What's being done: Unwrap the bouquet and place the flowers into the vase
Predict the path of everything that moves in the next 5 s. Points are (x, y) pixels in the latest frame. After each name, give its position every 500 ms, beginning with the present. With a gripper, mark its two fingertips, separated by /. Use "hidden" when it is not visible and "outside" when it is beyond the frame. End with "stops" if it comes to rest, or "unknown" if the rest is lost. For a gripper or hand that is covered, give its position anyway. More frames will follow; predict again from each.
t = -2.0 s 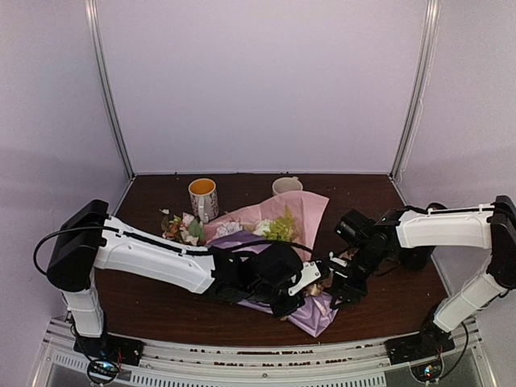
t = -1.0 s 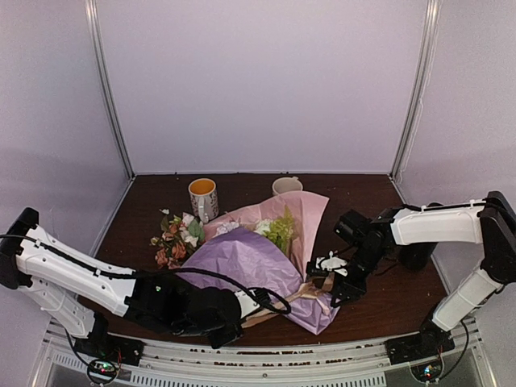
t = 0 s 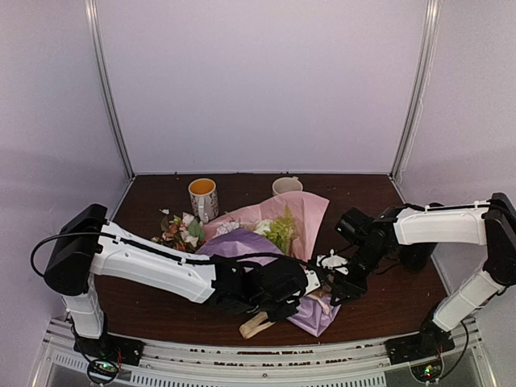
long tan ribbon: (278, 311) (275, 312) (269, 314) (263, 320) (256, 326) (253, 331) (253, 333) (254, 336) stops
short tan ribbon: (318, 290) (318, 290) (317, 290) (318, 291) (319, 291) (320, 291) (320, 291) (320, 290) (323, 290) (330, 289) (346, 278)
robot's left gripper: (293, 291)/(296, 298) (278, 286)/(278, 286) (228, 320)/(228, 320) (202, 330)/(202, 330) (208, 328)/(208, 328) (245, 279)/(260, 300) (245, 258)/(261, 284) (240, 263)/(255, 300) (244, 248)/(264, 283) (244, 243)/(264, 278) (238, 209)/(264, 238)
robot's right gripper: (332, 304)/(333, 293) (332, 304)/(333, 293) (332, 304)/(333, 293) (332, 304)/(333, 293) (336, 299)/(336, 283) (338, 279)/(337, 260) (290, 251)/(293, 239) (322, 277)/(319, 258) (334, 304)/(327, 287) (341, 293)/(341, 293) (368, 257)/(370, 252)

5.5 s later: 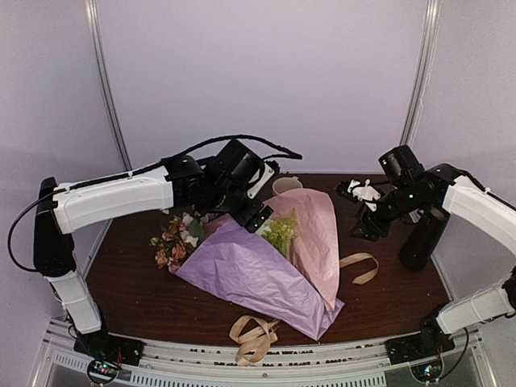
pink and purple wrapping paper: (271, 262) (271, 262) (260, 275) (253, 284) (254, 285) (258, 284) (259, 284) (260, 284) (268, 289) stops
robot's left gripper: (241, 192)/(266, 216) (205, 185)/(235, 206) (183, 185)/(215, 203) (183, 235)/(206, 253) (205, 273)/(219, 289) (214, 289)/(228, 305) (216, 279)/(232, 299) (220, 265)/(238, 284) (216, 258)/(234, 278) (212, 256)/(232, 276) (191, 237)/(223, 254)
robot's right gripper: (349, 235)/(356, 218) (298, 265)/(299, 254) (268, 334)/(262, 320) (271, 359)/(263, 345) (320, 321)/(316, 308) (338, 297)/(338, 286) (319, 265)/(319, 251) (318, 285)/(314, 276) (365, 339)/(354, 330) (359, 338)/(350, 328) (314, 296)/(310, 282)

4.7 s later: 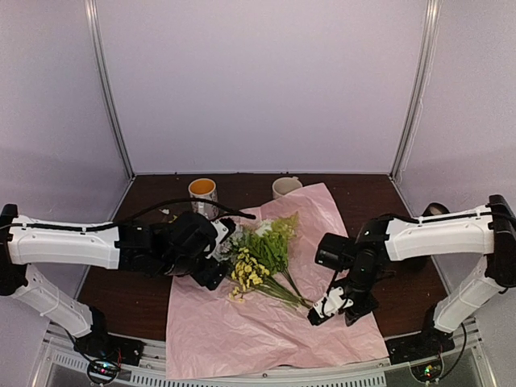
white flowers with light green foliage: (272, 245) (272, 245) (272, 246) (271, 239) (266, 198) (262, 156) (258, 120) (257, 116) (257, 112) stops
robot's left gripper: (206, 249)/(229, 270) (187, 237)/(220, 247) (185, 243)/(215, 246) (185, 243)/(214, 245) (190, 244)/(219, 247) (220, 232)/(244, 239) (257, 206)/(276, 216) (273, 196)/(289, 206) (279, 200)/(294, 212) (282, 202)/(283, 202) (280, 205)/(280, 205)
robot's right gripper: (349, 325)/(341, 314) (302, 292)/(300, 279) (293, 289)/(295, 279) (288, 283)/(291, 277) (298, 240)/(299, 240) (287, 214)/(288, 214) (266, 157)/(266, 157) (264, 148)/(264, 148) (264, 144)/(264, 144) (264, 152)/(264, 152) (267, 147)/(272, 144)

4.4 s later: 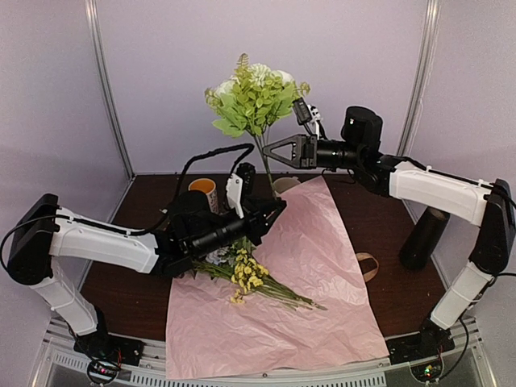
white flowers with light green foliage: (256, 109) (257, 110) (257, 111) (266, 108) (330, 105) (397, 110) (436, 123) (475, 135) (467, 149) (452, 162) (452, 162)
robot's left gripper: (281, 199)/(284, 202) (280, 203)/(280, 204) (281, 208)/(281, 208) (283, 207)/(284, 208) (272, 208)/(285, 218) (274, 206)/(288, 215) (276, 206)/(289, 216) (272, 216)/(285, 226) (274, 214)/(287, 224) (276, 225)/(288, 236) (274, 229)/(285, 240)
robot's right gripper: (264, 151)/(264, 151) (267, 147)/(272, 145) (257, 167)/(261, 163) (257, 153)/(258, 152) (334, 124)/(334, 124) (396, 157)/(396, 156) (448, 172)/(448, 172) (459, 162)/(459, 163) (447, 176)/(448, 176) (441, 187)/(446, 189) (443, 192)/(447, 193)

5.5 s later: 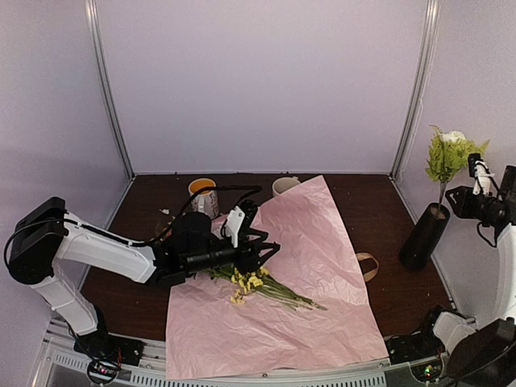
lavender hydrangea stem: (232, 251) (232, 251) (232, 251) (232, 251) (232, 251) (232, 251) (232, 251) (238, 238) stops
yellow flower sprig: (260, 281) (260, 281) (260, 281) (260, 281) (260, 281) (260, 281) (260, 281) (269, 256) stops
robot's left gripper: (268, 235)/(279, 246) (245, 223)/(257, 233) (211, 240)/(225, 246) (183, 249)/(198, 251) (183, 264)/(198, 262) (191, 261)/(206, 258) (189, 259)/(203, 257) (188, 262)/(202, 260) (194, 261)/(208, 260) stops
robot's right gripper: (446, 193)/(453, 194) (408, 195)/(416, 190) (333, 255)/(333, 245) (285, 306)/(284, 300) (276, 297)/(276, 292) (285, 267)/(287, 262) (263, 292)/(263, 289) (276, 262)/(277, 260) (280, 264)/(281, 260) (277, 282)/(279, 277) (279, 278)/(280, 277)

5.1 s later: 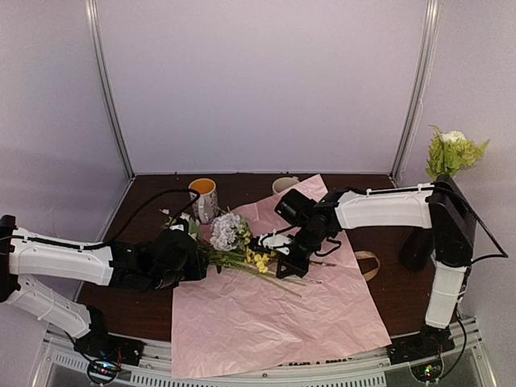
long-stemmed pink rose bunch: (198, 253) (193, 246) (183, 231) (173, 215) (169, 207) (168, 203) (167, 195) (166, 187) (168, 179) (173, 172) (177, 164)
orange and white rose bunch: (190, 237) (190, 237) (189, 235) (187, 234) (187, 234) (187, 234) (188, 232) (188, 230) (192, 225) (196, 219) (201, 212)
robot's left gripper: (193, 261)/(207, 260) (172, 244)/(187, 240) (176, 226)/(191, 226) (188, 213)/(199, 212) (184, 218)/(190, 217) (189, 235)/(199, 234) (206, 234)/(218, 235) (191, 241)/(206, 243) (207, 219)/(225, 219) (213, 207)/(220, 205) (214, 218)/(217, 217)
robot's right gripper: (279, 276)/(279, 276) (264, 277)/(264, 277) (232, 245)/(232, 245) (230, 255)/(230, 254) (230, 264)/(230, 263) (228, 258)/(228, 258) (229, 260)/(229, 259) (234, 257)/(234, 257) (235, 255)/(235, 255) (239, 253)/(239, 253) (250, 236)/(250, 235)

